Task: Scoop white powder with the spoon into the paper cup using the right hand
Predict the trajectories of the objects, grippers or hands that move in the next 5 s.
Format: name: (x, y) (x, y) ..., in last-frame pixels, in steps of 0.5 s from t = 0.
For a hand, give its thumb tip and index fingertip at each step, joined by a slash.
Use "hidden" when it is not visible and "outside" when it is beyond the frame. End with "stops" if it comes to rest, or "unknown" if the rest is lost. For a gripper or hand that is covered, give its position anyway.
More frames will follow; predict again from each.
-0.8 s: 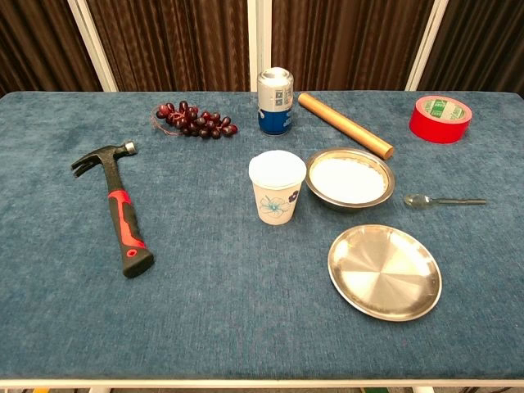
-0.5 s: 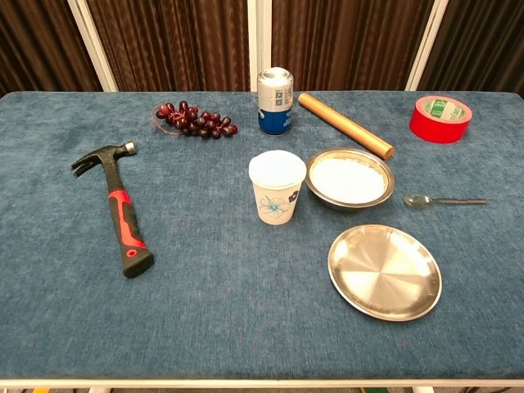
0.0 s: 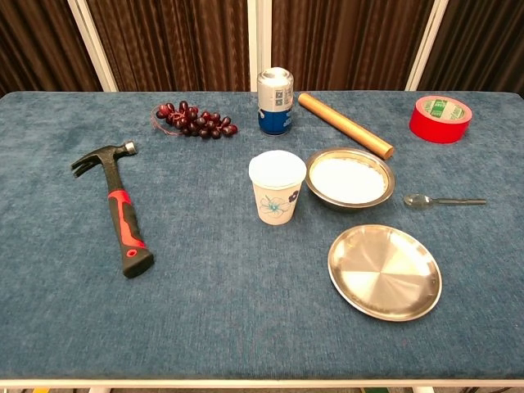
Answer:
clear plastic spoon: (443, 201) (443, 201) (443, 201) (443, 201) (440, 201) (447, 185) (405, 152) (360, 177) (356, 179) (359, 169) (338, 141)
right robot hand: outside (476, 202)/(465, 175) (458, 207)/(458, 194) (454, 207)/(459, 198) (451, 208)/(459, 201) (461, 190)/(469, 182) (423, 155)/(429, 147) (381, 172)/(386, 164) (373, 175)/(377, 166) (380, 167)/(384, 158) (359, 141)/(366, 132)

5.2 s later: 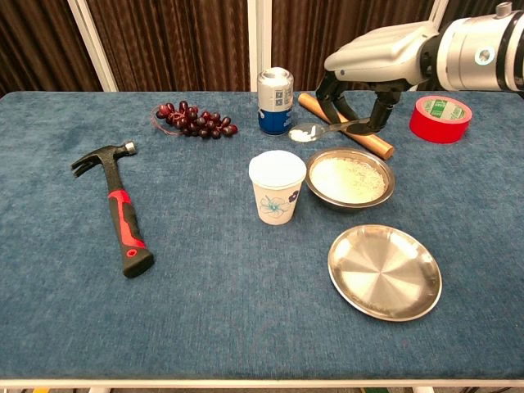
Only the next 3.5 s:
clear plastic spoon: (327, 129) (297, 151) (288, 134) (290, 136) (293, 138) (323, 152) (396, 228) (392, 262)
right robot hand: (347, 129)/(356, 120) (318, 141)/(323, 129) (301, 124)/(298, 115) (303, 130)/(298, 121) (307, 134)/(301, 124) (348, 147)/(342, 136) (413, 229)/(416, 214) (410, 259)/(401, 241)

